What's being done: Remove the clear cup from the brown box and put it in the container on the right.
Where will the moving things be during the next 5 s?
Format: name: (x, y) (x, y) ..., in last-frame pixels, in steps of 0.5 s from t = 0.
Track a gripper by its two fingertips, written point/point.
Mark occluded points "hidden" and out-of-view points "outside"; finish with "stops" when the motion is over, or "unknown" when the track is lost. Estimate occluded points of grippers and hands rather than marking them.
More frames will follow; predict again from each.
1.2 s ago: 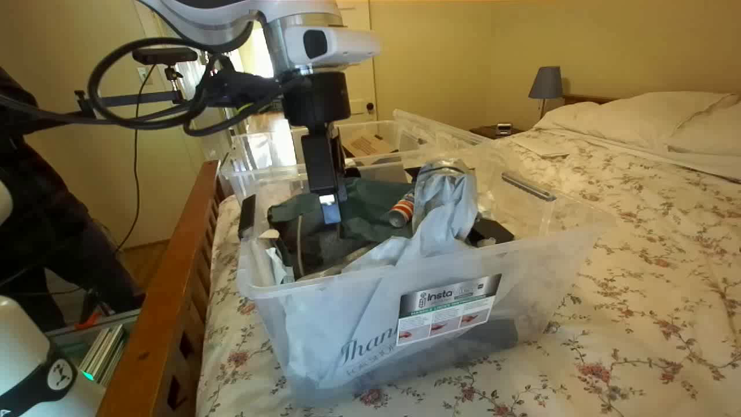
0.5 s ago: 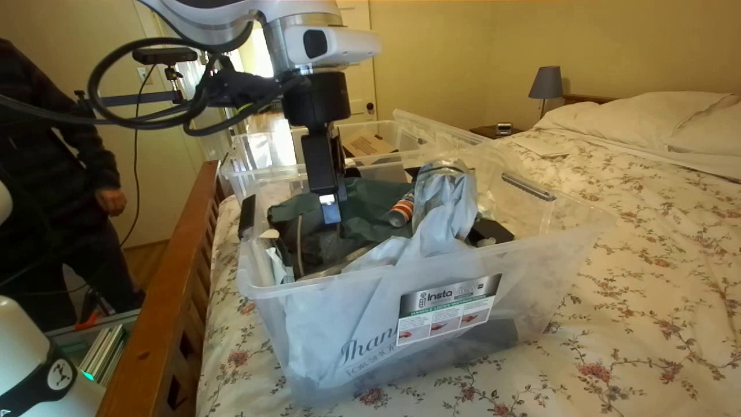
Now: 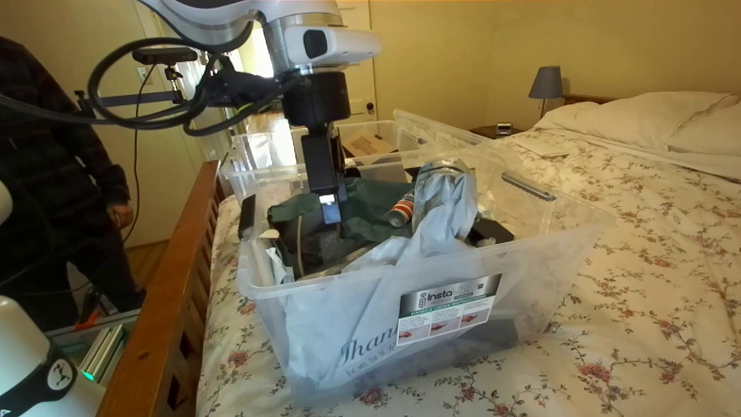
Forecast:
gripper: (333, 221)/(340, 202) (333, 221)/(340, 202) (322, 197)/(323, 184) (311, 133)/(305, 128) (299, 140)/(291, 137) (299, 141)/(292, 134) (316, 140)/(311, 135) (327, 158)/(325, 158) (326, 179)/(325, 178) (341, 182)/(339, 178) (354, 187)/(351, 183)

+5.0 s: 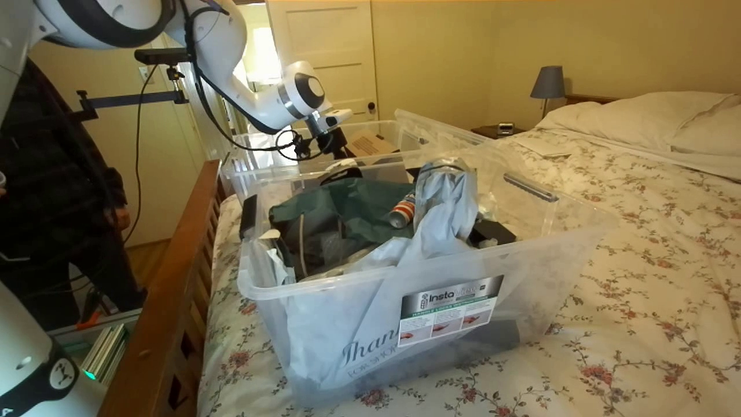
clear plastic cup: hidden hidden hidden hidden hidden (359, 149) (361, 119) (395, 104) (449, 119) (451, 157) (452, 161)
gripper: (354, 187)/(351, 183) (366, 201)/(362, 197) (363, 208)/(361, 205) (365, 203)/(364, 202) (362, 164)/(362, 164) (353, 155)/(353, 155) (342, 110)/(342, 110) (381, 102)/(381, 102) (435, 117)/(435, 117) (427, 131)/(441, 129) (395, 111)/(420, 106)

